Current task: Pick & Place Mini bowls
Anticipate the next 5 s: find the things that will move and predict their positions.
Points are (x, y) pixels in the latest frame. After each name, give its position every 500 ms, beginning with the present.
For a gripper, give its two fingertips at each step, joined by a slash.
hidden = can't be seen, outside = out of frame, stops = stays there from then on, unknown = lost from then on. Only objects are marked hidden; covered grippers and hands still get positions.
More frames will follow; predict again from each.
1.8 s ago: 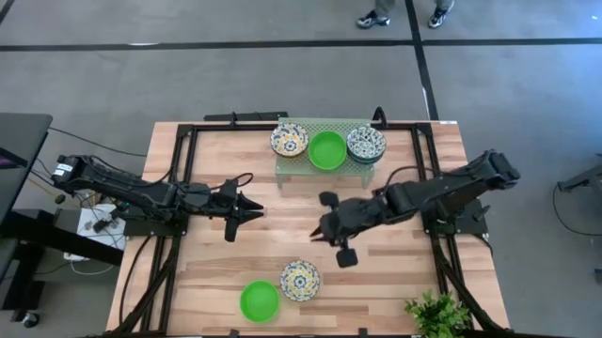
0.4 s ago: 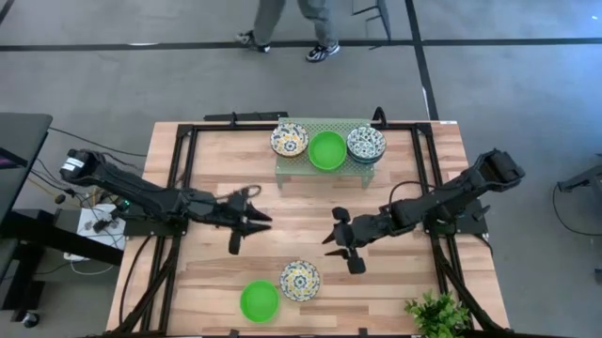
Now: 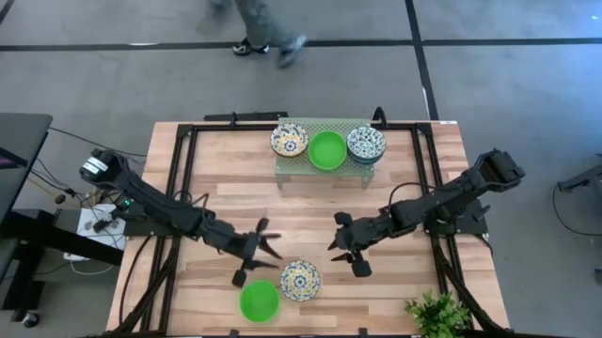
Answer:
yellow floral patterned bowl: (300, 281) (300, 281) (300, 281) (298, 265) (296, 250) (293, 219) (288, 167) (285, 135) stops
robot's left gripper: (282, 259)/(280, 266) (289, 282)/(286, 289) (290, 286)/(284, 297) (287, 282)/(283, 291) (289, 280)/(289, 280) (283, 222)/(283, 223) (277, 157)/(277, 158) (281, 152)/(280, 152) stops

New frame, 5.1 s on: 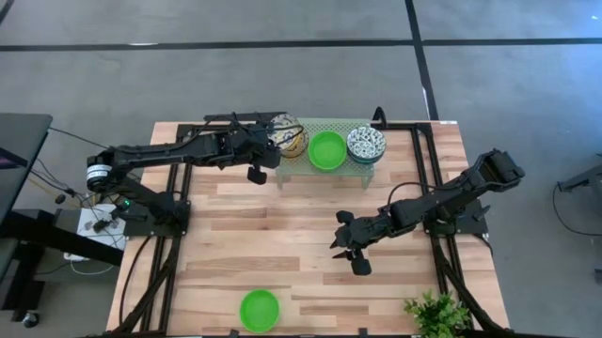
green plastic bowl: (259, 310) (259, 310) (259, 310) (259, 310) (259, 310) (259, 310) (255, 306) (274, 275) (284, 252) (284, 247) (289, 243)
robot's left gripper: (279, 148)/(278, 150) (280, 146)/(279, 152) (283, 143)/(282, 151) (289, 174)/(288, 185) (260, 262)/(257, 271) (259, 282)/(258, 290) (261, 287)/(260, 292) (276, 262)/(276, 263) (285, 234)/(285, 234) (285, 230)/(285, 231) (286, 228)/(287, 232)
robot's right gripper: (333, 259)/(330, 250) (333, 259)/(330, 250) (333, 259)/(330, 250) (333, 259)/(331, 250) (332, 259)/(330, 250) (329, 260)/(326, 251) (327, 260)/(325, 251) (317, 264)/(313, 255) (303, 267)/(298, 259) (300, 260)/(296, 253) (300, 257)/(300, 256)

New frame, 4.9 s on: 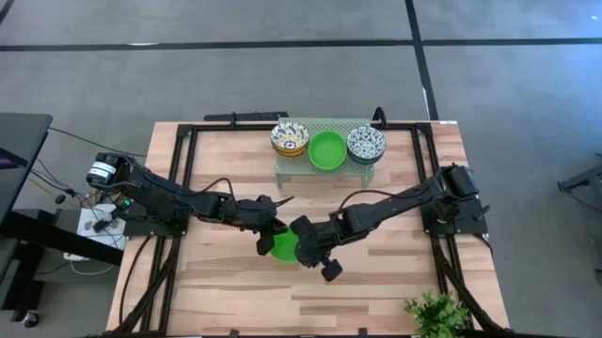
green plastic bowl: (286, 243) (302, 241) (314, 216) (323, 166) (327, 144) (327, 143) (327, 147) (326, 154) stops
robot's left gripper: (286, 229)/(287, 232) (287, 221)/(288, 226) (281, 217)/(282, 222) (281, 218)/(282, 223) (277, 220)/(278, 224) (278, 219)/(279, 224) (278, 219)/(279, 224) (278, 219)/(279, 224) (278, 219)/(279, 224) (278, 219)/(279, 224) (267, 204)/(267, 210)
robot's right gripper: (300, 256)/(299, 256) (307, 260)/(307, 260) (313, 238)/(313, 238) (321, 173)/(321, 172) (322, 162)/(322, 162) (323, 161)/(323, 161) (322, 162)/(323, 159) (322, 165)/(322, 162) (322, 165)/(323, 161) (318, 171)/(319, 158) (329, 205)/(327, 191)

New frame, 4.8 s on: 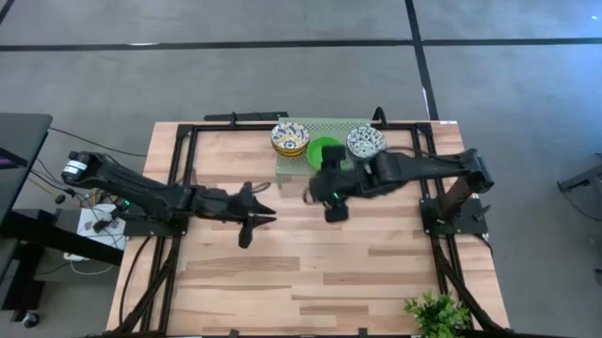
robot's left gripper: (276, 214)/(277, 219) (244, 189)/(243, 195) (240, 192)/(240, 197) (223, 183)/(223, 189) (227, 189)/(227, 195) (230, 200)/(229, 205) stops
robot's right gripper: (317, 188)/(316, 173) (350, 196)/(351, 182) (362, 201)/(362, 188) (377, 199)/(376, 187) (377, 196)/(377, 186) (378, 196)/(378, 187) (379, 202)/(378, 194) stops

